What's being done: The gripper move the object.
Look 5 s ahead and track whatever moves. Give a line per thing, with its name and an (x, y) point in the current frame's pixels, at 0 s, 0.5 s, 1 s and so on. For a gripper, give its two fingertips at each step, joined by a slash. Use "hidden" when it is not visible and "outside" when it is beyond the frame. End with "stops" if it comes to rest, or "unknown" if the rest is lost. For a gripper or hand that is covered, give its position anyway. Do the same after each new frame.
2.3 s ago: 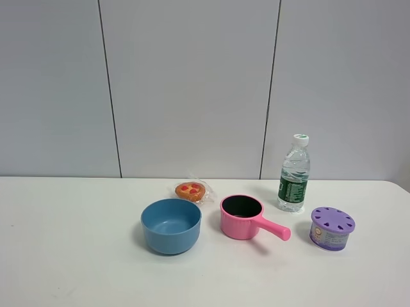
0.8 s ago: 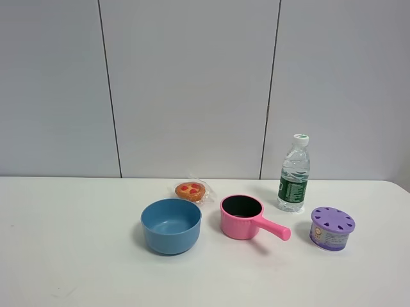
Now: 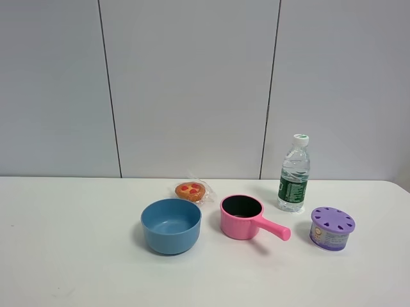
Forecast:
black robot gripper: outside outside outside (51, 81)/(108, 81) (122, 120)/(170, 126) (132, 142)/(177, 150) (141, 158)/(184, 166) (164, 160)/(206, 169) (176, 169)/(216, 180) (172, 174)/(209, 187) (167, 176)/(203, 188)

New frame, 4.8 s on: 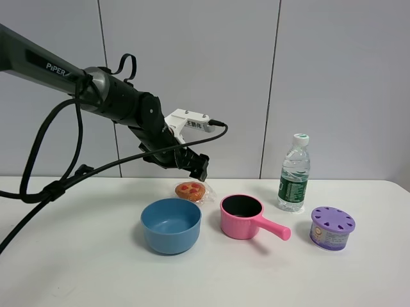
plastic-wrapped pastry with red toppings: (190, 191) (190, 191) (190, 191) (190, 191) (192, 188) (193, 144) (227, 119) (289, 136) (286, 171) (266, 210) (248, 240)
black robot gripper: (167, 169)/(203, 181) (167, 184)/(204, 195) (168, 188)/(205, 199) (170, 194)/(205, 205) (178, 191)/(203, 199) (182, 148)/(203, 154) (213, 124)/(238, 133) (270, 142)/(299, 157) (267, 176)/(290, 193) (249, 214)/(263, 232) (232, 244)/(240, 263)

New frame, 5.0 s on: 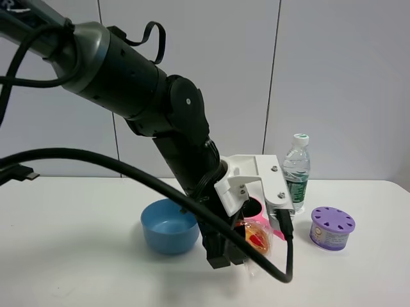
plastic-wrapped pastry with red toppings: (248, 240) (244, 252) (242, 259) (242, 262) (243, 265) stops
black robot gripper: (232, 244)/(240, 263) (229, 255)/(236, 274) (226, 262)/(234, 281) (227, 265)/(235, 283) (225, 266)/(237, 289) (220, 267)/(241, 297) (217, 265)/(243, 299) (190, 237)/(221, 272) (119, 164)/(158, 191) (48, 91)/(94, 110) outside

